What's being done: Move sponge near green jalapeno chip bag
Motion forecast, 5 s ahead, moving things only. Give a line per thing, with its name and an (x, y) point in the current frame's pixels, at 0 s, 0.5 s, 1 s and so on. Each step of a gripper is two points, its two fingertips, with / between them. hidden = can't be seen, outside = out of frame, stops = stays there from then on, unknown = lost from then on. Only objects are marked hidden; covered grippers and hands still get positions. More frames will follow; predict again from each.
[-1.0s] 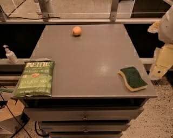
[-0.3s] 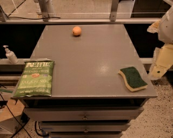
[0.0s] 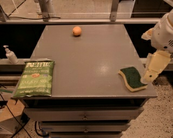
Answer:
green and yellow sponge: (133, 79) (133, 79) (133, 79) (133, 79) (133, 80) (131, 78) (126, 70) (122, 70) (117, 71) (94, 71) (72, 69)
robot gripper: (144, 81)/(142, 37) (139, 88)/(140, 48) (135, 95)/(139, 58) (133, 95)/(137, 64) (131, 91)/(135, 70) (131, 88)/(133, 71) (127, 81)/(128, 61) (123, 82)/(124, 62) (119, 82)/(119, 62) (97, 83)/(96, 62) (76, 82)/(74, 60)

